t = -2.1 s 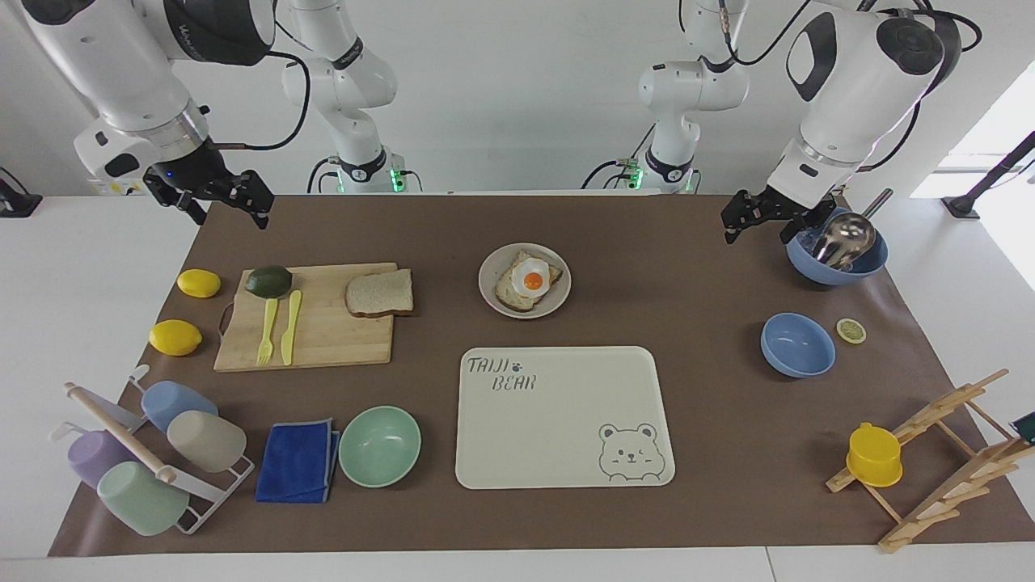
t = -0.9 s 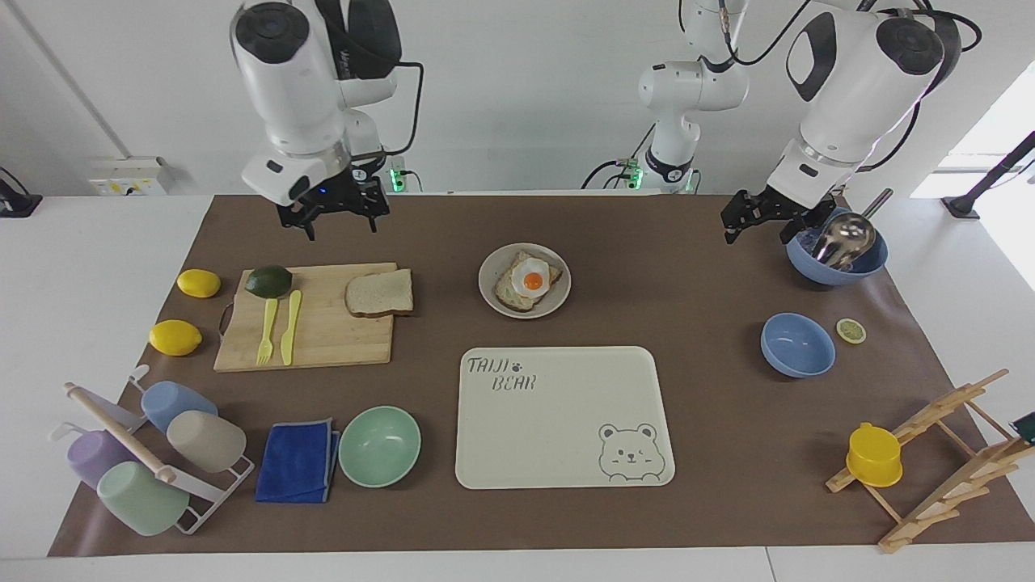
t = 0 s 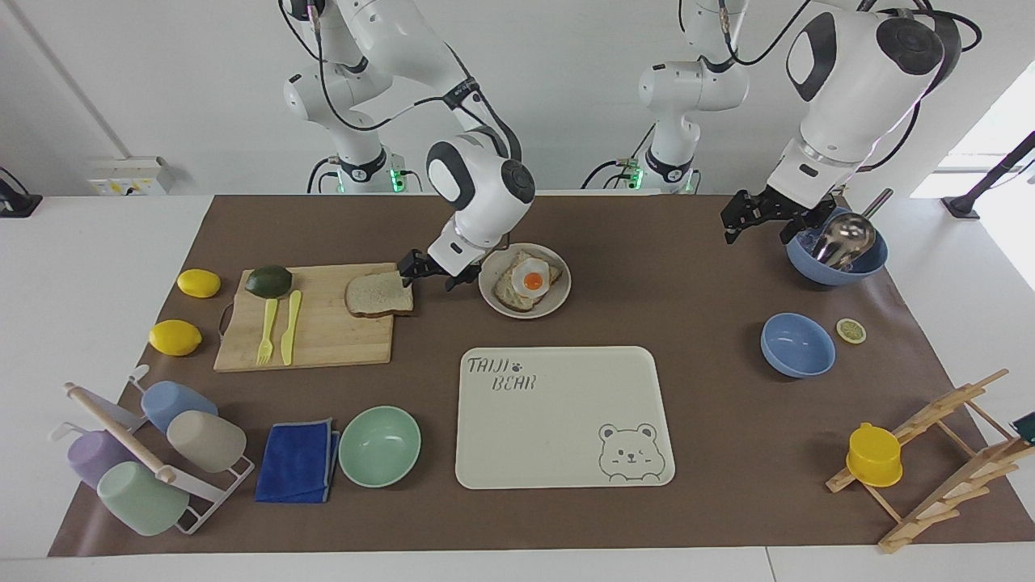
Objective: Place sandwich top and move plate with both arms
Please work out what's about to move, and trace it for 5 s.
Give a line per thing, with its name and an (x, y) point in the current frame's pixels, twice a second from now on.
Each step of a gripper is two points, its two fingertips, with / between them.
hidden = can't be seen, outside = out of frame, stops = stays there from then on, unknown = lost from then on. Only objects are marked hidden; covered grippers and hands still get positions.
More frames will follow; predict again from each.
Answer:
plain bread slice: (380, 293) (380, 293) (380, 293) (380, 293) (380, 293) (375, 296) (390, 293) (472, 264) (512, 270) (516, 278) (520, 280)
robot's right gripper: (406, 284)/(446, 288) (394, 285)/(430, 289) (389, 285)/(422, 290) (388, 283)/(417, 288) (385, 282)/(411, 286) (396, 284)/(403, 285) (421, 275)/(424, 275) (487, 239)/(491, 240) (522, 249)/(526, 249) (529, 258)/(532, 258) (537, 259)/(550, 259)

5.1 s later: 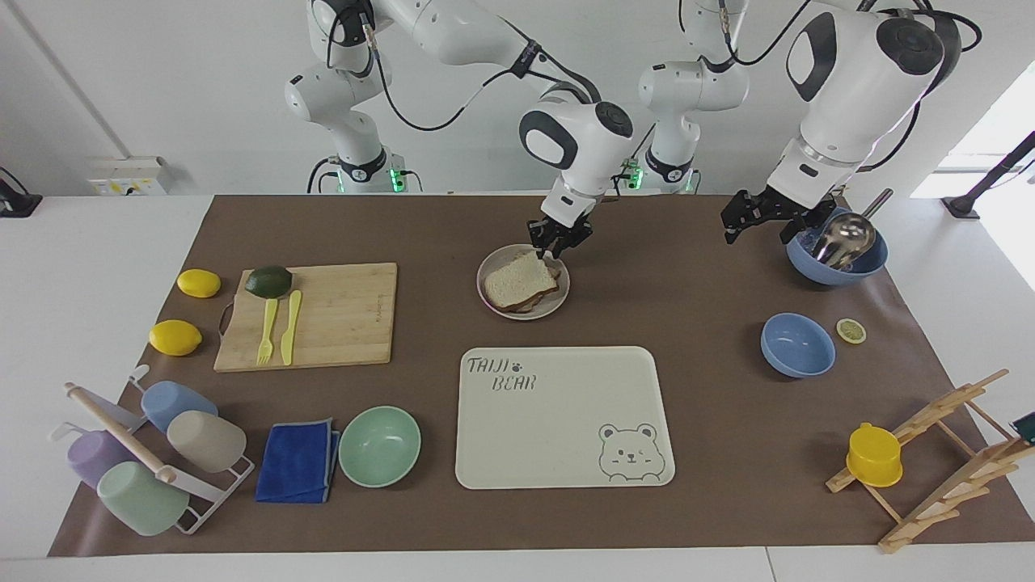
robot's left gripper: (734, 239)/(785, 238) (734, 239)/(785, 238) (732, 239)/(784, 238) (693, 232)/(743, 234) (615, 247)/(658, 247) (572, 266)/(610, 266) (559, 273)/(593, 272) (560, 274)/(585, 273) (557, 273)/(575, 272) (556, 275)/(568, 274) (561, 275)/(563, 275)
robot's right gripper: (539, 257)/(553, 257) (475, 249)/(522, 254) (327, 229)/(381, 239) (244, 225)/(301, 229) (229, 225)/(286, 228) (212, 218)/(270, 220) stops

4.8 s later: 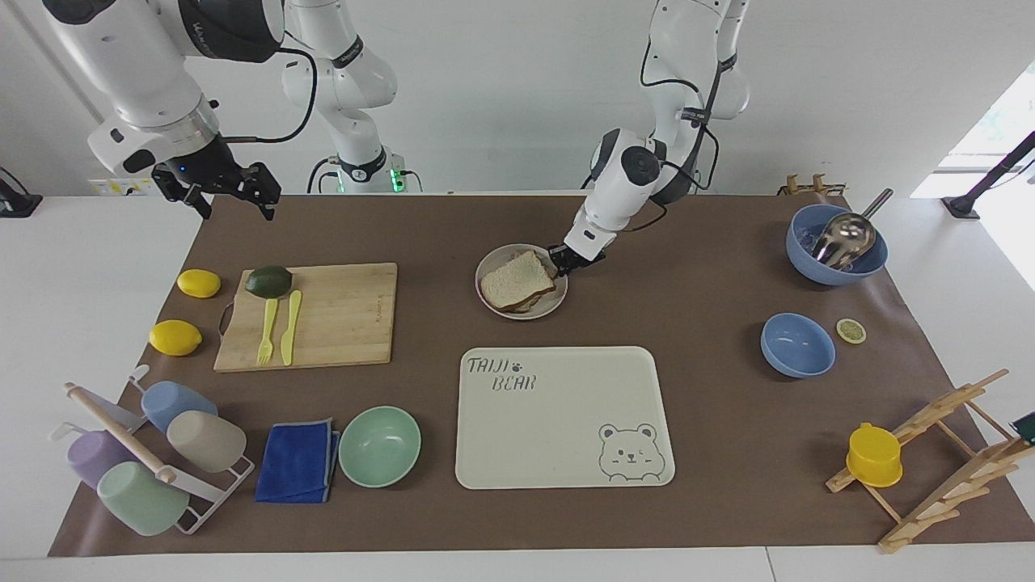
plain bread slice: (517, 280) (522, 289) (552, 320) (577, 392) (572, 407) stops
round beige plate: (521, 281) (528, 287) (559, 320) (582, 390) (576, 405) stops
bread slice with fried egg: (524, 283) (530, 290) (562, 323) (585, 392) (579, 406) stops
robot's left gripper: (560, 275)/(564, 275) (569, 278)/(570, 278) (626, 313)/(627, 313) (632, 387)/(634, 387) (627, 393)/(629, 393) (622, 394)/(638, 393) (703, 373)/(743, 368) (763, 258)/(813, 252) (744, 216)/(793, 211) stops

